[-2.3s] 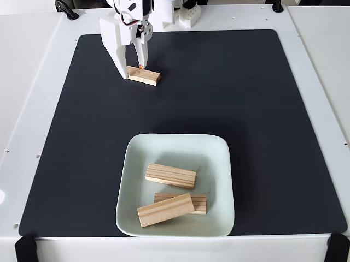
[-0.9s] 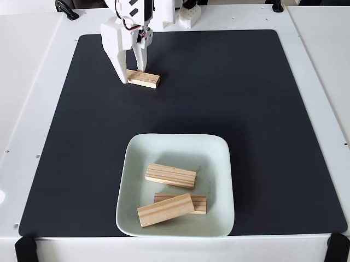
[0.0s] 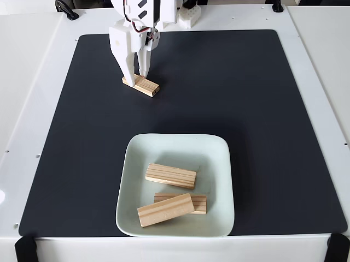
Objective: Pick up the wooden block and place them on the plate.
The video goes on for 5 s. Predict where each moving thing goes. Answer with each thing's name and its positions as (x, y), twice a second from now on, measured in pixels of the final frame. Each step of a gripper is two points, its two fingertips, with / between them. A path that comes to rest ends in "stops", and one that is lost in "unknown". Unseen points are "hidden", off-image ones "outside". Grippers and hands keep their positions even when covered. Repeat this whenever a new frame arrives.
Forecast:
wooden block: (141, 85) (163, 82) (191, 59) (218, 32) (220, 51) (188, 132) (179, 154) (169, 172) (162, 187) stops
gripper: (146, 95)/(150, 91) (153, 87)/(158, 84) (180, 62)/(188, 61) (249, 10)/outside (212, 74)/(216, 67) (193, 129)/(195, 130) (187, 144)/(187, 147) (173, 153)/(173, 156) (174, 147)/(171, 169) (191, 122)/(193, 134) (196, 82)/(196, 37)

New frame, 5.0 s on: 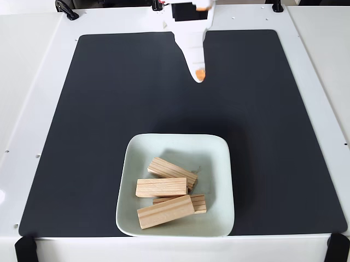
gripper: (196, 82)/(196, 37) (199, 24)/outside outside (194, 13)/(194, 13) (181, 53)/(181, 53) (180, 61)/(180, 61) stops

